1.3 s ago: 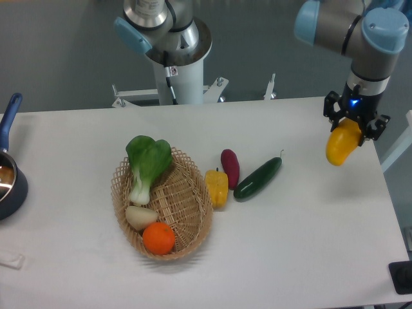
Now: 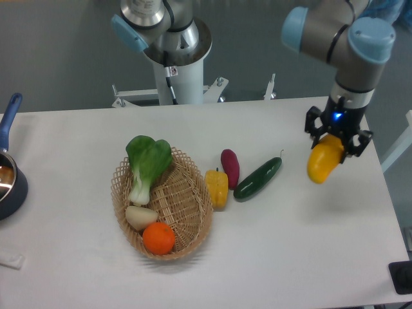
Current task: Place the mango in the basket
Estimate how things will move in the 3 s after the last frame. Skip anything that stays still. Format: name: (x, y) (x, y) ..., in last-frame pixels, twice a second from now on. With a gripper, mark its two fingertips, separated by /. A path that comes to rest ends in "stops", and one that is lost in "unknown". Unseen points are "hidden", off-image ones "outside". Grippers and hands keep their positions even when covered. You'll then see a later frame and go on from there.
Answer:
yellow mango: (324, 160) (263, 184) (203, 191) (180, 193) (179, 197) (177, 199) (172, 197)
gripper: (340, 151)/(334, 148) (278, 180)/(273, 177) (212, 186)/(207, 182) (196, 191)/(184, 182) (202, 198)/(174, 178) (297, 165)/(262, 152) (368, 128)/(331, 115)

